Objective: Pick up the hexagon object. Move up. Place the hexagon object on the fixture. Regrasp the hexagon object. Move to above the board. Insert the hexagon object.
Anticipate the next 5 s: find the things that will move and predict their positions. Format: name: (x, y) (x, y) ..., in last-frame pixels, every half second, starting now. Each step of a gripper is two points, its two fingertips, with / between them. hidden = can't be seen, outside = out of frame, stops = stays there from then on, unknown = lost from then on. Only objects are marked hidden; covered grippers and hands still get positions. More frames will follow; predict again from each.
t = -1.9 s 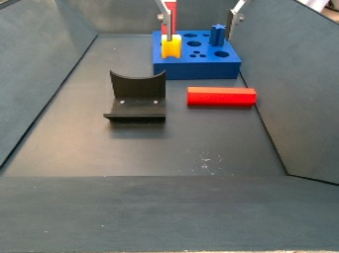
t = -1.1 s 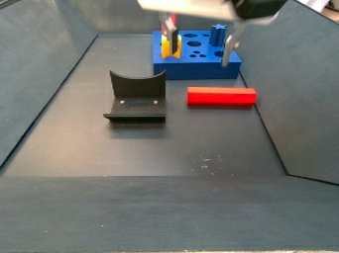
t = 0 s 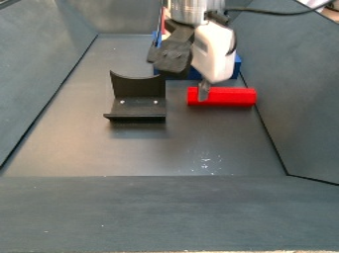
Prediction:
red hexagonal peg: (221, 97) (221, 97) (221, 97) (222, 99) (224, 98) (225, 93) (228, 79) (233, 61) (240, 35) (233, 15) (216, 4)
gripper: (183, 79)/(200, 98) (188, 91)/(194, 112) (200, 92)/(199, 113) (200, 98)/(200, 107) (200, 98)/(200, 107) (203, 93)/(203, 103) (205, 80)/(205, 89) (207, 60)/(207, 69) (211, 38)/(211, 46) (205, 18)/(208, 25) (188, 7)/(198, 14)

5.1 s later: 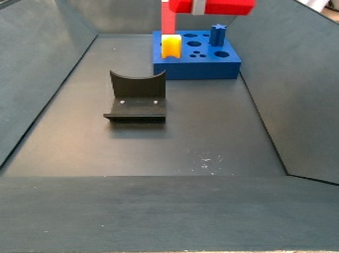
red hexagonal peg: (212, 2) (192, 0) (168, 14) (153, 25) (145, 36) (138, 46) (137, 58) (136, 69) (136, 78) stops
gripper: (184, 6)/(195, 12) (166, 2)/(182, 8) (151, 24)/(171, 31) (134, 31)/(156, 35) (128, 33)/(151, 33) (127, 52)/(148, 52) (129, 78)/(147, 77) (127, 100)/(144, 100) (114, 90)/(153, 89) (109, 68)/(152, 67) (104, 37)/(149, 34)

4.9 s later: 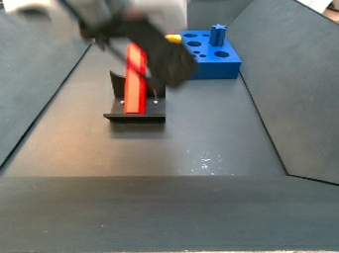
gripper: (105, 44)/(150, 42) (104, 1)/outside outside outside outside outside outside (112, 4)/outside (117, 35)/(158, 31) (119, 57)/(157, 54) (129, 63)/(146, 61)

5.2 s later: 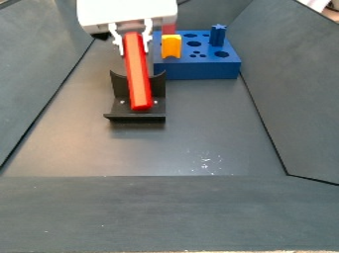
red hexagonal peg: (138, 71) (131, 50) (125, 29) (118, 6) hidden hidden hidden hidden hidden hidden hidden
gripper: (127, 56)/(145, 54) (120, 31)/(139, 29) (111, 1)/outside outside outside outside outside outside outside outside outside

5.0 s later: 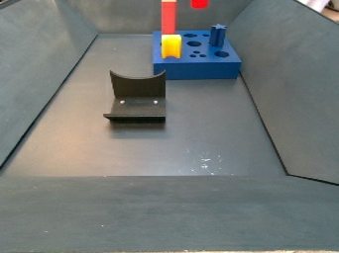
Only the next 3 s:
red hexagonal peg: hidden hidden (228, 13) (229, 24) (230, 27) (226, 28) (224, 33)
gripper: outside outside outside (221, 6)/(236, 8) (228, 7)/(243, 8) (221, 7)/(236, 9) (216, 21)/(231, 24)

